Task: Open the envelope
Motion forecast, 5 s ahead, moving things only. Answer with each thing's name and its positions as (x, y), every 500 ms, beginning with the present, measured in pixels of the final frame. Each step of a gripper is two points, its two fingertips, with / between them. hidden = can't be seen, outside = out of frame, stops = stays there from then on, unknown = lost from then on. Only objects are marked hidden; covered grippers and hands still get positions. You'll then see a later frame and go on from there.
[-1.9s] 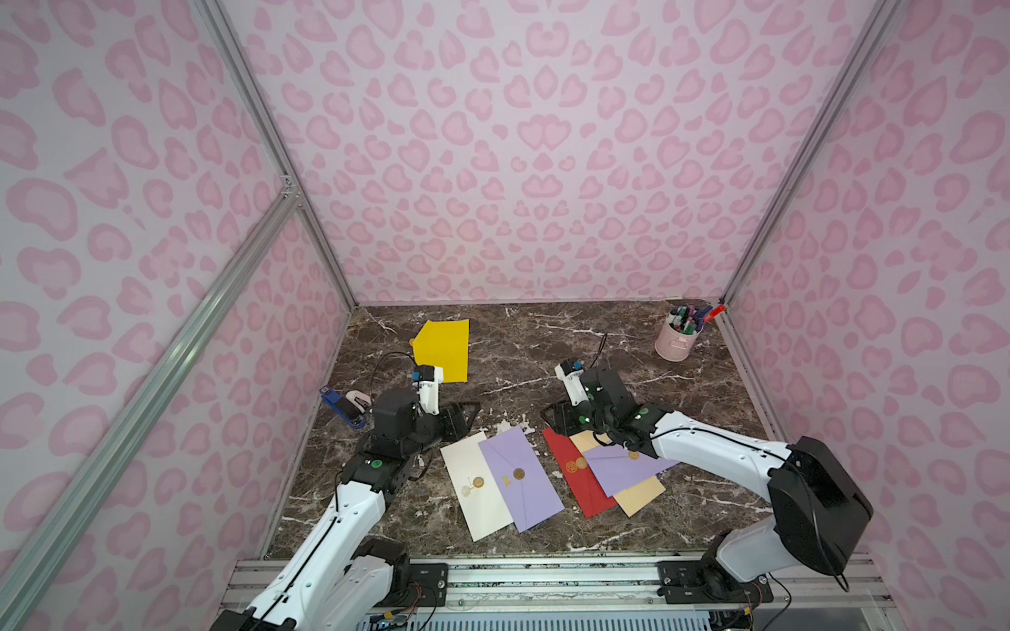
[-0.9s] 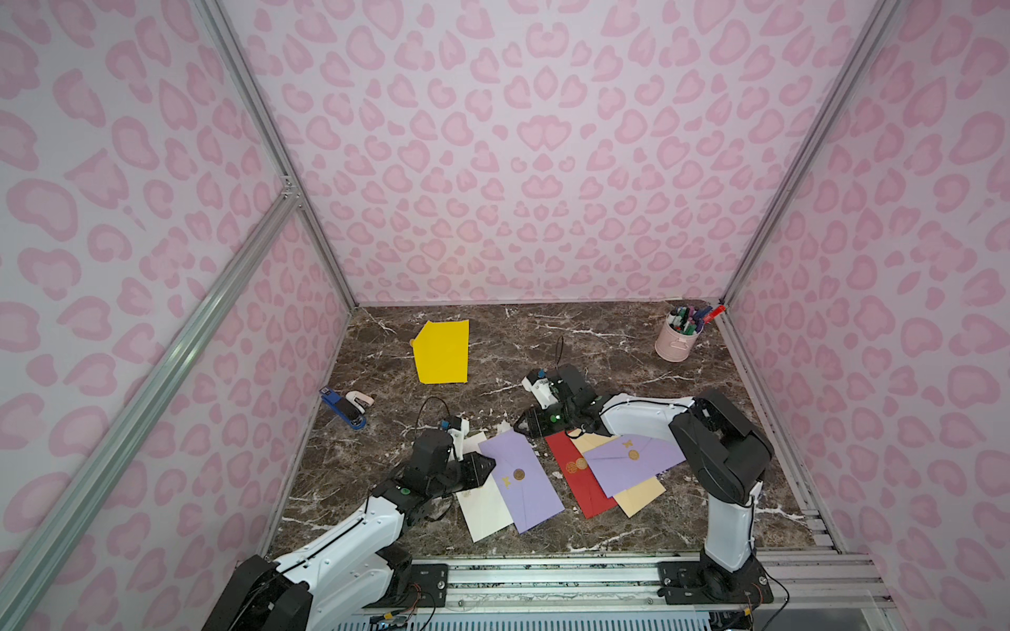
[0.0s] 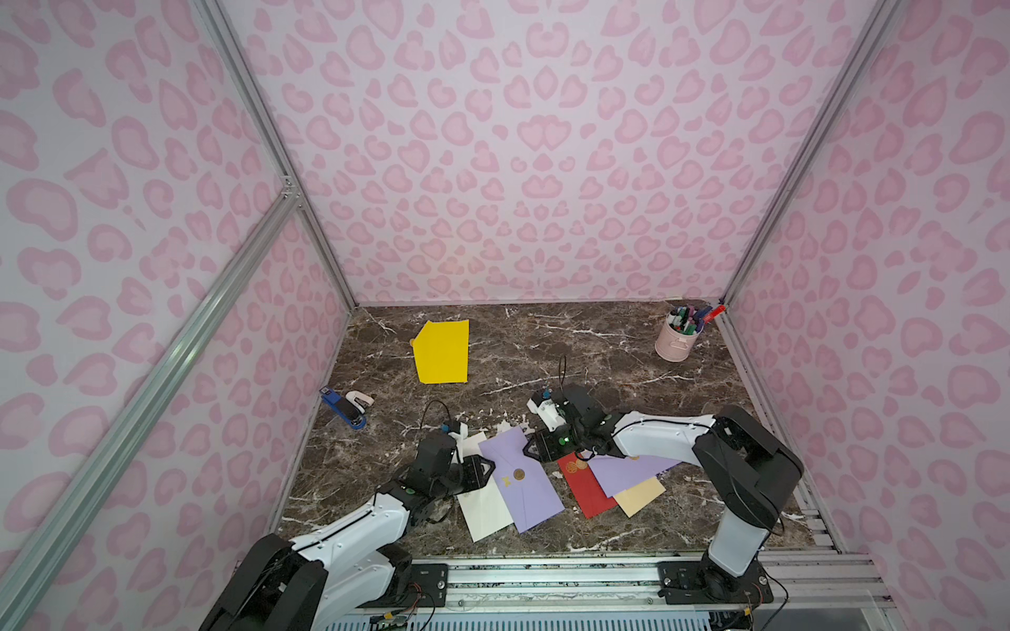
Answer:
purple envelope with gold seal: (519, 478) (519, 478) (517, 480) (516, 479) (515, 476) (518, 475) (517, 475) (516, 478) (514, 469) (512, 433) (514, 415)
robot's left gripper: (484, 469)/(495, 466) (482, 470)/(499, 465) (485, 469)/(500, 464) (485, 469)/(500, 464) (485, 467)/(499, 463) (485, 470)/(499, 466) (484, 471)/(498, 467) (485, 471)/(499, 466) (486, 466)/(499, 463) (483, 423)/(501, 423) (474, 405)/(498, 410)
robot's right gripper: (524, 452)/(537, 446) (526, 459)/(540, 453) (520, 463)/(532, 458) (520, 462)/(529, 458) (516, 459)/(523, 457) (520, 450)/(532, 446) (524, 451)/(534, 448) (525, 460)/(529, 459) (524, 453)/(524, 453) (524, 415)/(524, 415) (534, 392)/(534, 392)

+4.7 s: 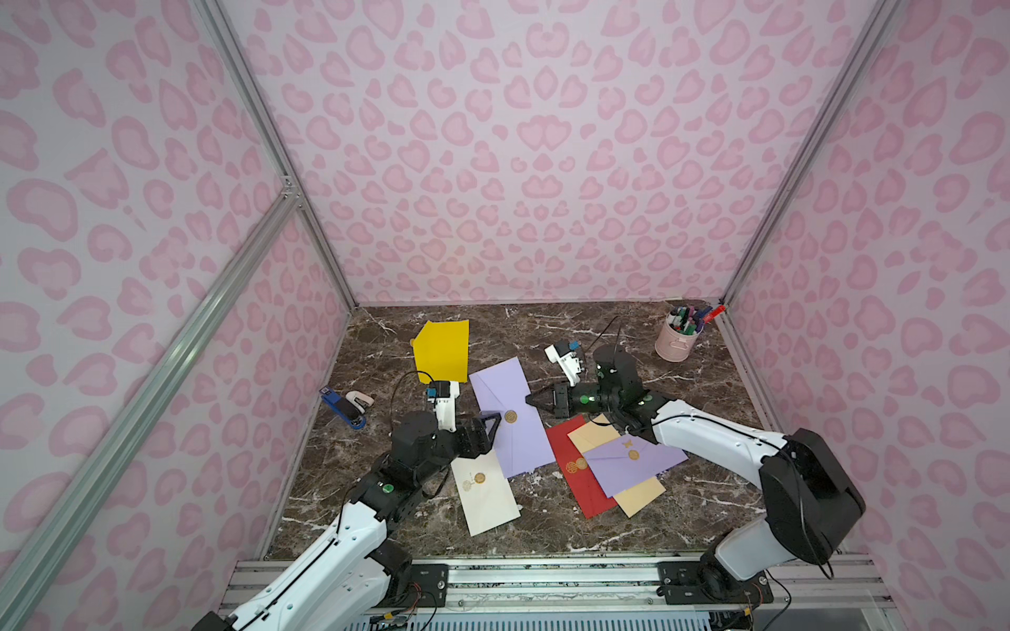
purple envelope with gold seal: (511, 416) (517, 414) (522, 412) (526, 414) (530, 420) (529, 418) (538, 390) (538, 392) (528, 391) stops
robot's left gripper: (474, 416)/(500, 417) (490, 402)/(505, 412) (507, 408)/(507, 409) (509, 409)/(509, 410) (514, 415)/(514, 415) (509, 404)/(517, 419) (469, 389)/(495, 402) (476, 395)/(502, 403) (491, 406)/(518, 417) (492, 415)/(520, 426) (487, 407)/(521, 420)
robot's right gripper: (526, 400)/(526, 400) (537, 393)/(537, 392) (538, 393)/(538, 393) (542, 409)/(542, 401) (539, 413)/(538, 408) (535, 407)/(535, 407) (544, 376)/(545, 376) (542, 377)/(542, 377) (532, 376)/(533, 376) (525, 376)/(526, 376) (534, 379)/(534, 379)

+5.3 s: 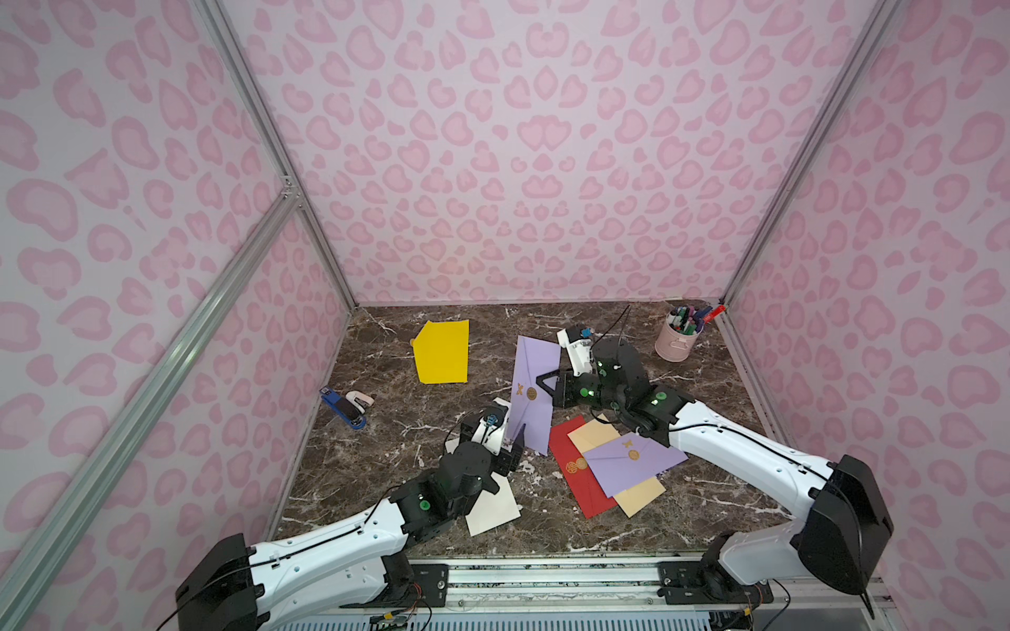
purple envelope with gold seal: (532, 394) (527, 391) (525, 393) (523, 394) (522, 394) (519, 398) (519, 393) (517, 387) (514, 382) stops
robot's left gripper: (490, 409)/(523, 425) (490, 404)/(522, 421) (487, 399)/(520, 414) (480, 397)/(513, 411) (476, 396)/(510, 410) (476, 392)/(510, 405) (476, 395)/(509, 409) (484, 399)/(515, 414) (472, 395)/(505, 405) (469, 391)/(502, 401) (465, 388)/(499, 397)
robot's right gripper: (537, 380)/(537, 380) (531, 376)/(531, 376) (528, 379)/(528, 379) (527, 380)/(527, 380) (526, 380)/(527, 380) (523, 384)/(523, 384) (522, 378)/(522, 378) (519, 372)/(520, 372) (517, 371)/(518, 371) (511, 374)/(512, 374) (509, 374)/(509, 374)

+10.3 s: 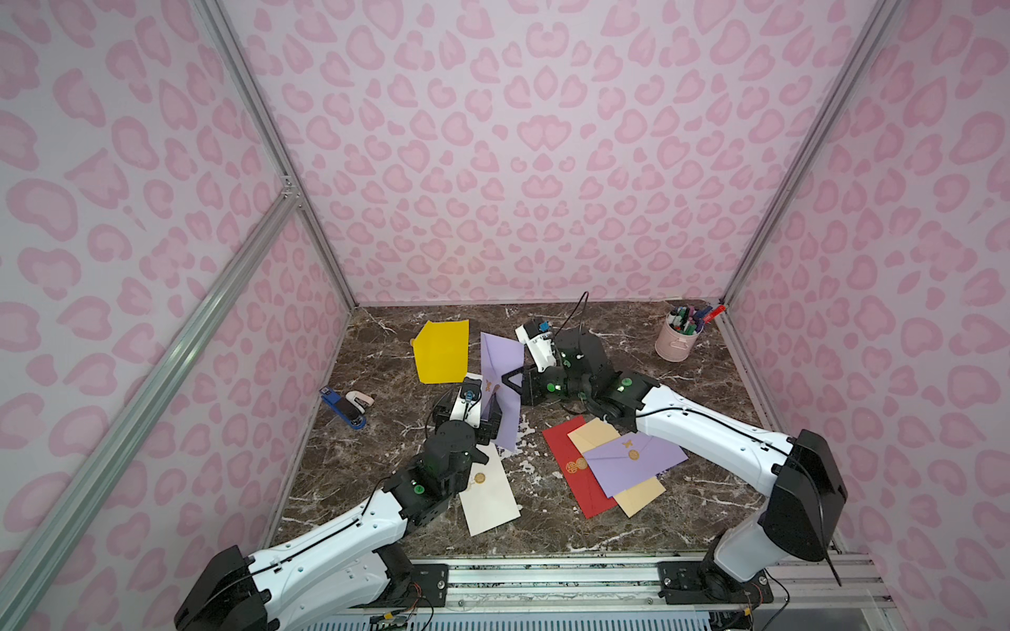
purple envelope with gold seal: (500, 390) (500, 393) (499, 396) (496, 403) (492, 407) (485, 402) (490, 388) (508, 372) (514, 366) (507, 380) (507, 377)
robot's left gripper: (454, 385)/(492, 393) (452, 384)/(490, 391) (435, 390)/(475, 393) (421, 389)/(463, 389) (416, 391)/(458, 390) (419, 391)/(460, 391) (419, 391)/(459, 390) (430, 396)/(469, 401) (454, 402)/(489, 418) (472, 399)/(487, 408) (482, 403)/(483, 403)
robot's right gripper: (502, 380)/(503, 380) (503, 384)/(503, 384) (507, 385)/(507, 385) (503, 395)/(504, 395) (496, 403)/(496, 403) (490, 406)/(490, 406) (505, 383)/(505, 383) (532, 352)/(532, 352) (533, 352)/(533, 352) (523, 365)/(523, 365) (522, 364)/(522, 364)

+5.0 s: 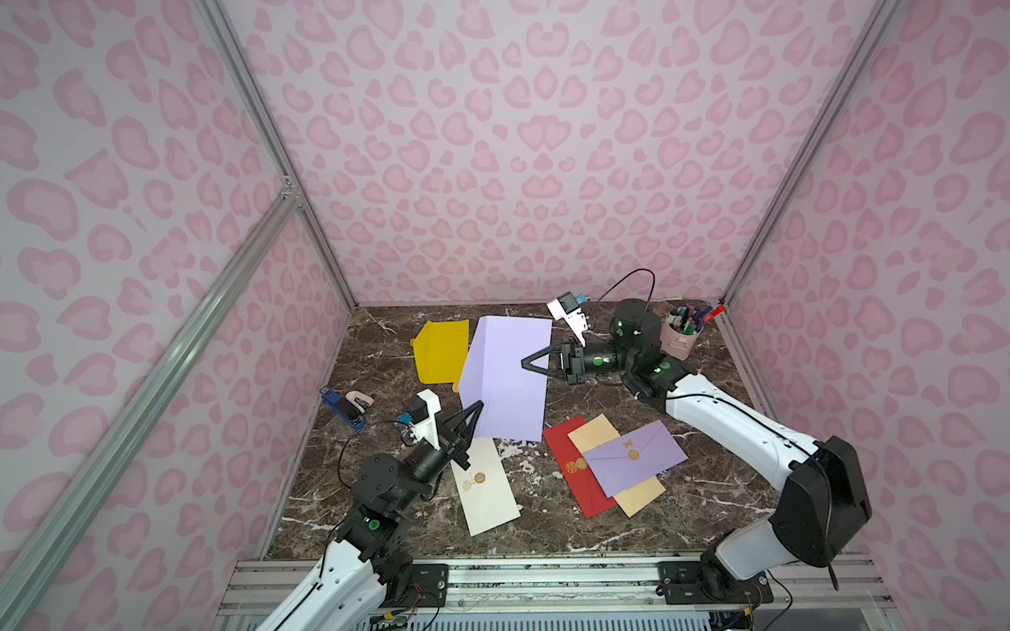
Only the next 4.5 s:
purple envelope with gold seal: (507, 377) (494, 354) (496, 340) (515, 336) (518, 342) (514, 346) (511, 349) stops
robot's left gripper: (482, 403)/(483, 403) (479, 386)/(480, 387) (477, 345)/(478, 345) (505, 340)/(506, 340) (506, 350)/(507, 350) (500, 353)/(501, 353) (496, 359)/(497, 359) (490, 363)/(499, 359) (484, 359)/(495, 354) (460, 368)/(476, 363)
robot's right gripper: (522, 364)/(522, 364) (527, 358)/(536, 353) (560, 368)/(577, 364) (566, 379)/(584, 375) (569, 386)/(586, 383) (569, 386)/(586, 383) (569, 386)/(585, 383) (570, 386)/(584, 383) (569, 386)/(585, 383) (561, 385)/(577, 382)

